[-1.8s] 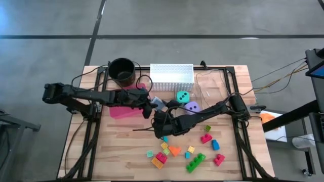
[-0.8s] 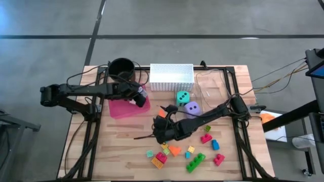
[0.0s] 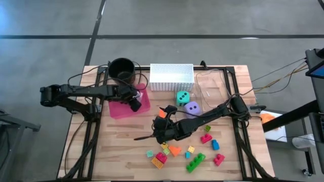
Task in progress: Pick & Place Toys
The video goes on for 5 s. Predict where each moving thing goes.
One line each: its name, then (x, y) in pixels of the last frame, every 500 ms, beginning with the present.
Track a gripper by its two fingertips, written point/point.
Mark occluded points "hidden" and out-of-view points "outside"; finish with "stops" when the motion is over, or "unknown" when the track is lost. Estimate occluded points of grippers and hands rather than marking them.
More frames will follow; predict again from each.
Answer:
robot's left gripper: (133, 98)/(136, 101) (123, 102)/(126, 105) (120, 101)/(124, 103) (118, 93)/(122, 95) (126, 93)/(130, 95) (122, 101)/(125, 103) (122, 99)/(126, 102) (133, 100)/(136, 103) (146, 107)/(147, 112) (152, 119)/(152, 124) (161, 127)/(160, 132)
robot's right gripper: (154, 119)/(160, 108) (154, 120)/(160, 108) (154, 124)/(159, 112) (154, 124)/(159, 112) (154, 124)/(159, 112) (154, 124)/(159, 112) (155, 125)/(159, 113) (166, 129)/(169, 114) (180, 143)/(181, 128) (188, 141)/(187, 127) (188, 141)/(187, 126)

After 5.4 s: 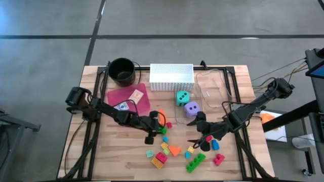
small green building block: (161, 130) (161, 130) (161, 130) (161, 130) (161, 130) (161, 130) (161, 130) (161, 130) (161, 130) (163, 113) (167, 78)
robot's left gripper: (164, 128)/(163, 133) (164, 128)/(163, 133) (164, 126)/(163, 136) (165, 127)/(162, 139) (162, 125)/(160, 137) (160, 125)/(158, 137) (162, 127)/(161, 135) (162, 128)/(160, 134) (162, 128)/(160, 134) (162, 116)/(162, 122) (167, 76)/(169, 82)

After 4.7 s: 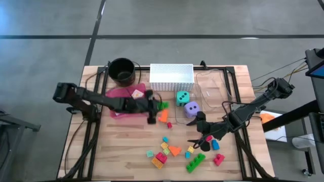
small green building block: (163, 106) (168, 75) (169, 72) (169, 75) hidden hidden hidden hidden hidden hidden hidden
robot's left gripper: (163, 102)/(163, 108) (168, 69)/(171, 73) (168, 72)/(170, 76) (165, 73)/(168, 80) (166, 73)/(169, 81) (165, 94)/(168, 103) (164, 105)/(169, 112) (163, 108)/(169, 114) (162, 109)/(168, 115) stops

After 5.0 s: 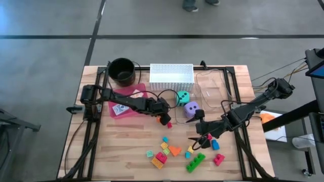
long orange building block: (161, 116) (157, 118) (156, 120) (155, 121) (154, 123) hidden hidden (170, 74) (166, 72) (161, 71) (160, 72)
robot's left gripper: (160, 109)/(166, 115) (157, 113)/(162, 120) (157, 114)/(161, 121) (158, 116)/(161, 120) (156, 121)/(159, 127) (153, 120)/(156, 127) (157, 121)/(159, 126) (169, 89)/(172, 94) (159, 69)/(162, 73) (158, 70)/(162, 74) (157, 73)/(160, 77)

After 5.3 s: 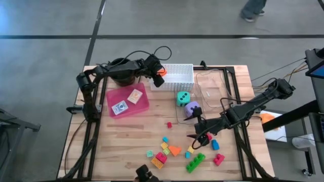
short orange building block: (175, 150) (175, 150) (175, 150) (175, 150) (175, 150) (175, 150) (175, 150) (175, 150) (176, 150) (176, 149) (175, 138)
robot's left gripper: (157, 73)/(160, 77) (158, 69)/(163, 75) (160, 65)/(165, 72) (165, 91)/(166, 101) (163, 128)/(160, 139) (165, 130)/(162, 141) (174, 142)/(170, 153) (178, 148)/(174, 158) (176, 145)/(173, 154) (175, 145)/(173, 150) (176, 140)/(175, 145)
robot's right gripper: (187, 136)/(184, 121) (187, 136)/(184, 121) (187, 136)/(184, 121) (184, 134)/(183, 119) (177, 143)/(175, 128) (176, 154)/(174, 138) (187, 156)/(186, 141) (192, 158)/(190, 143) (193, 155)/(191, 140) stops

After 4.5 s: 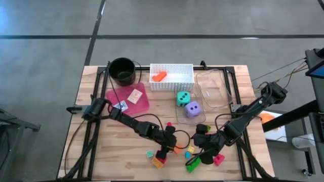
short orange building block: (176, 149) (175, 138) (170, 110) (170, 79) (170, 69) (168, 72) (167, 74) (166, 76) stops
robot's left gripper: (175, 145)/(173, 150) (176, 140)/(175, 145) (166, 110)/(167, 115) (168, 75)/(170, 79) (170, 69)/(171, 73) (165, 71)/(167, 74) (164, 71)/(167, 75) (165, 70)/(168, 75) (168, 64)/(170, 71) (171, 79)/(172, 87) (169, 95)/(170, 102)
robot's right gripper: (193, 155)/(191, 140) (193, 155)/(191, 140) (193, 155)/(191, 140) (194, 155)/(192, 140) (195, 157)/(192, 141) (195, 156)/(192, 141) (196, 156)/(193, 141) (195, 155)/(191, 139) (190, 146)/(188, 132) stops

